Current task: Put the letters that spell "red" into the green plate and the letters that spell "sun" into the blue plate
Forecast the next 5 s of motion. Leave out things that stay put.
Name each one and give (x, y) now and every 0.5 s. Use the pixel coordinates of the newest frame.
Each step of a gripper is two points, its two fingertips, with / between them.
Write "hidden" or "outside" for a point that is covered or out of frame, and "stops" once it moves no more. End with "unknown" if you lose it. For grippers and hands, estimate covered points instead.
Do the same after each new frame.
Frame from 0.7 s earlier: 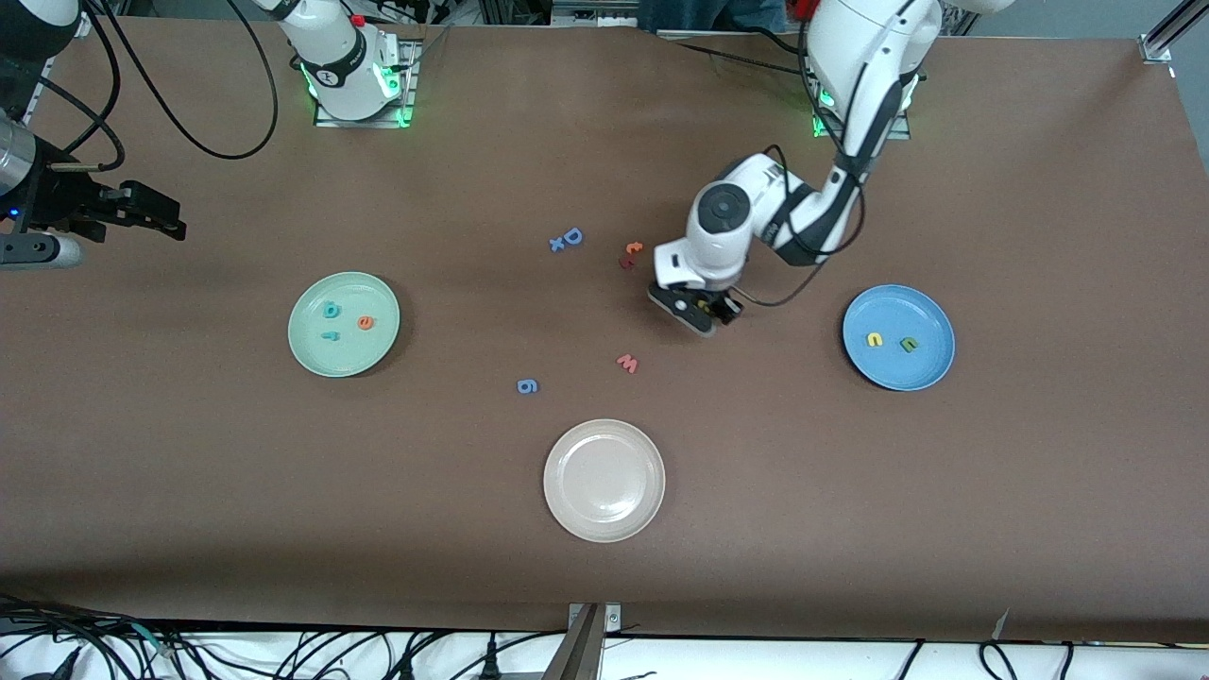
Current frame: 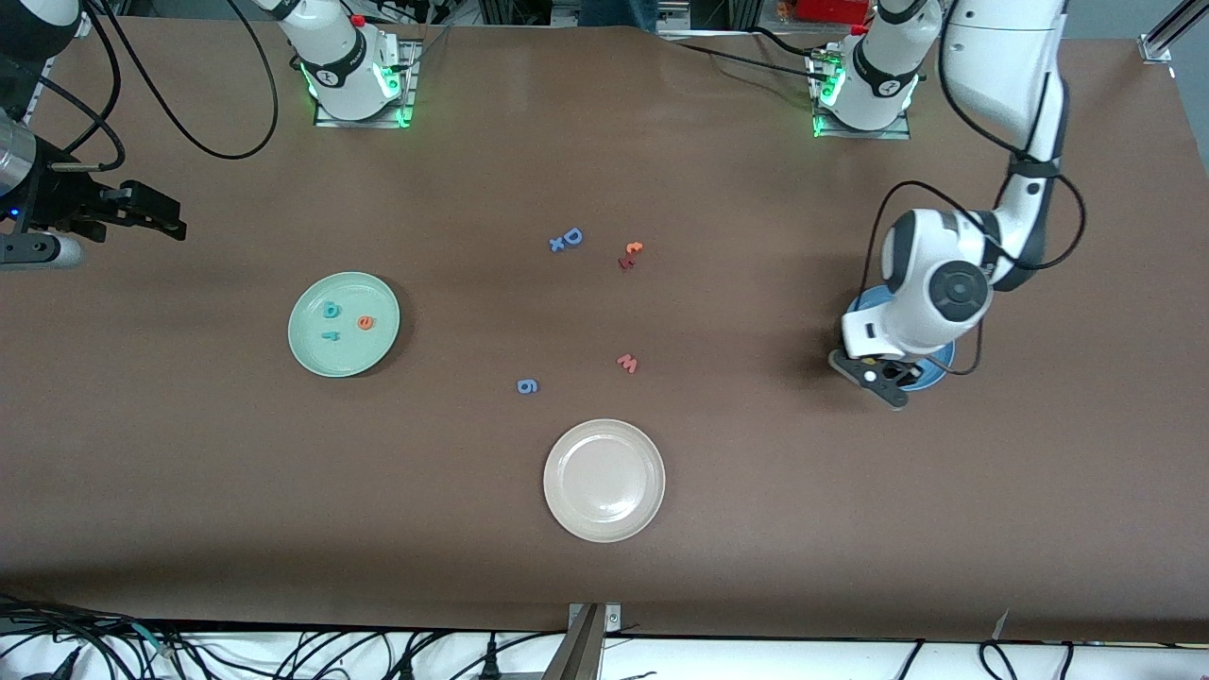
robot's left gripper: (854, 360)/(870, 372) (910, 342)/(925, 355) (893, 336)/(928, 365) (935, 354)/(986, 394) (959, 340)/(1026, 365) (987, 349)/(1054, 345) (1001, 350)/(1068, 350) (995, 348)/(1063, 350) (1014, 297)/(1087, 303) (1001, 284)/(1075, 291) (991, 283)/(1066, 292)

